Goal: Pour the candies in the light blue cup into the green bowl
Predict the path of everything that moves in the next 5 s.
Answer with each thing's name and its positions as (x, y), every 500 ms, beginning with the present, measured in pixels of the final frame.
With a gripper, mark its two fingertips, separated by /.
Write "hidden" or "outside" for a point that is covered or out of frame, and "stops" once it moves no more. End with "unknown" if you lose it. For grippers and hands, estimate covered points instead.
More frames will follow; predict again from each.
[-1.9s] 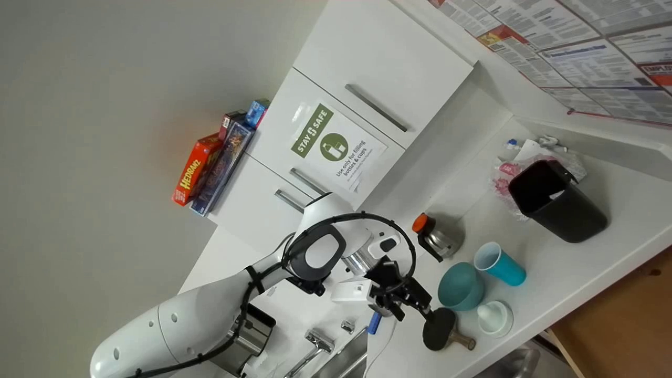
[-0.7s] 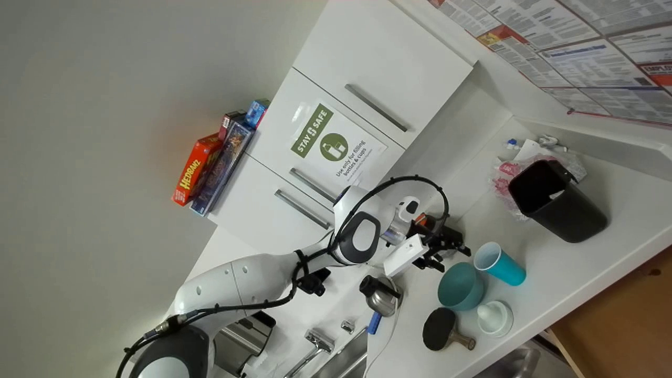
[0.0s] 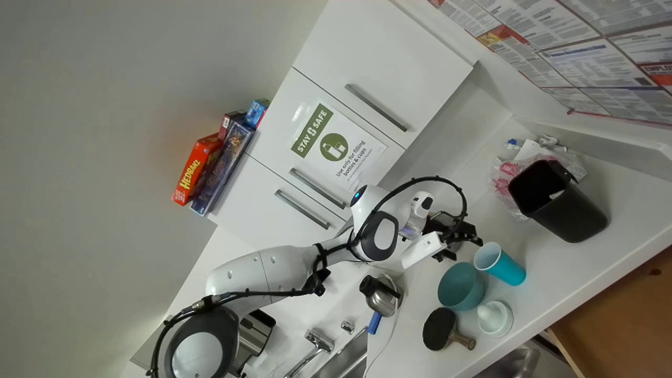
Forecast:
light blue cup: (500, 264) (500, 264) (500, 264) (501, 263) (503, 260) (495, 255) (475, 249) (464, 246) (464, 245) (464, 245) (455, 238)
gripper: (480, 243)/(456, 257) (505, 235)/(480, 248) (516, 240)/(491, 252) (521, 245)/(503, 254) (514, 247)/(511, 249) (495, 239)/(494, 240) (462, 229)/(461, 230) (459, 233)/(459, 235) (462, 236)/(461, 237) (456, 232)/(456, 233) (440, 226)/(440, 228)

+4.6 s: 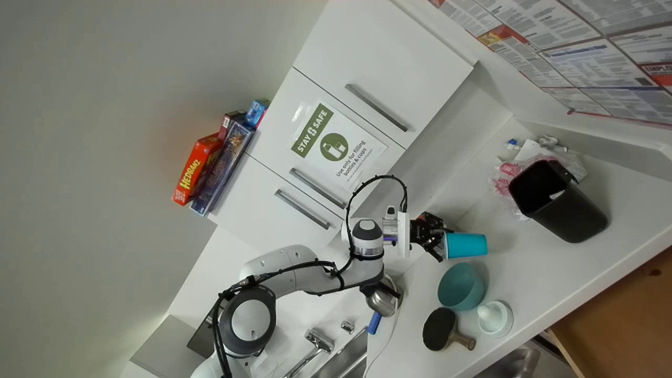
light blue cup: (464, 245) (454, 237) (454, 237) (451, 242) (448, 246) (445, 251) stops
gripper: (452, 230)/(452, 232) (438, 226)/(439, 227) (438, 228)/(439, 230) (439, 240)/(440, 241) (437, 242)/(438, 243) (428, 247)/(429, 248) (426, 254)/(428, 255) stops

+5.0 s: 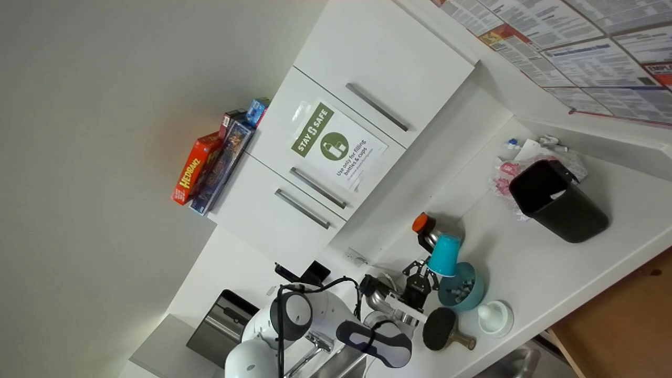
light blue cup: (444, 256) (448, 254) (453, 250) (454, 247) (457, 245) (465, 242) (467, 239) (468, 245) (470, 251) stops
gripper: (430, 257)/(431, 257) (434, 255)/(435, 256) (441, 247)/(442, 248) (437, 244)/(437, 245) (440, 238)/(440, 239) (453, 233)/(453, 235) (457, 232)/(457, 233) (462, 238)/(461, 238) (469, 245)/(467, 246) stops

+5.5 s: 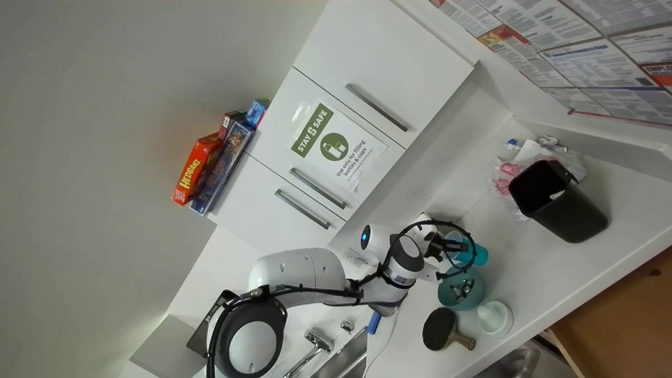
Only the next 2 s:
light blue cup: (464, 250) (472, 246) (486, 251) (496, 257) (499, 259)
gripper: (467, 247)/(466, 247) (476, 241)/(475, 240) (489, 246)/(487, 245) (497, 252)/(496, 252) (503, 253)/(494, 252)

